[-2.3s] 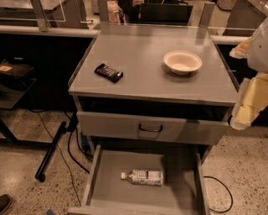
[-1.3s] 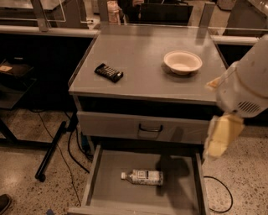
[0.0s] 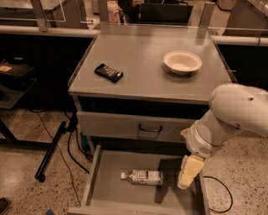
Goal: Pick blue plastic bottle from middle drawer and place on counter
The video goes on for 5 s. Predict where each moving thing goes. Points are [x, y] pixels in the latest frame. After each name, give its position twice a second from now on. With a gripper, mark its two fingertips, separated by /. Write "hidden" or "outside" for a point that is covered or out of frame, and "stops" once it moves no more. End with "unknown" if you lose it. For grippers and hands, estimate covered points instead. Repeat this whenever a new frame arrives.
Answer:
robot gripper with yellow fingers: [182, 187]/[181, 133] [181, 187]/[181, 134] [170, 194]/[172, 142] [158, 202]/[162, 152] [154, 205]/[159, 157] [149, 208]/[155, 164] [146, 209]/[153, 169] [143, 207]/[151, 168] [140, 205]/[149, 168] [138, 203]/[148, 167] [138, 201]/[147, 167]

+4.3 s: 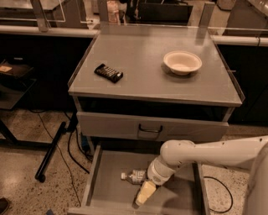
clear plastic bottle with blue label: [143, 177] [143, 177] [143, 177] [142, 178] [140, 179] [138, 180] [137, 180] [138, 180] [142, 178] [149, 179] [150, 177]
robot gripper with yellow fingers: [139, 203]/[148, 168] [138, 202]/[148, 167] [138, 200]/[147, 167] [138, 198]/[147, 168] [139, 195]/[147, 172] [141, 192]/[147, 175] [141, 191]/[147, 176] [142, 191]/[148, 176] [146, 191]/[152, 176] [153, 194]/[160, 179] [154, 193]/[162, 177]

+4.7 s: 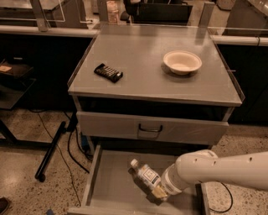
clear plastic bottle with blue label: [151, 179] [149, 175] [148, 171] [150, 165] [160, 152] [168, 141] [173, 136] [178, 128] [180, 114] [179, 102] [168, 87]
robot gripper with yellow fingers: [155, 195]/[162, 180] [153, 192]/[162, 176] [152, 188]/[161, 173] [153, 183]/[164, 167] [162, 170]/[173, 155] [170, 161]/[181, 144] [173, 156]/[186, 139] [177, 148]/[190, 131] [179, 133]/[193, 117] [179, 121]/[192, 105] [169, 105]/[181, 89]

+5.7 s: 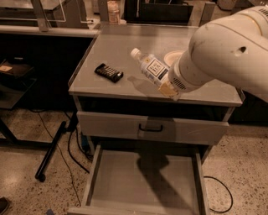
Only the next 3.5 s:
clear plastic bottle with blue label: [157, 73] [154, 66] [151, 62] [147, 66] [144, 70] [144, 72] stops
robot gripper with yellow fingers: [161, 91]/[172, 76] [159, 83]/[169, 68] [155, 78]/[165, 63] [150, 81]/[160, 66] [146, 84]/[156, 69] stops

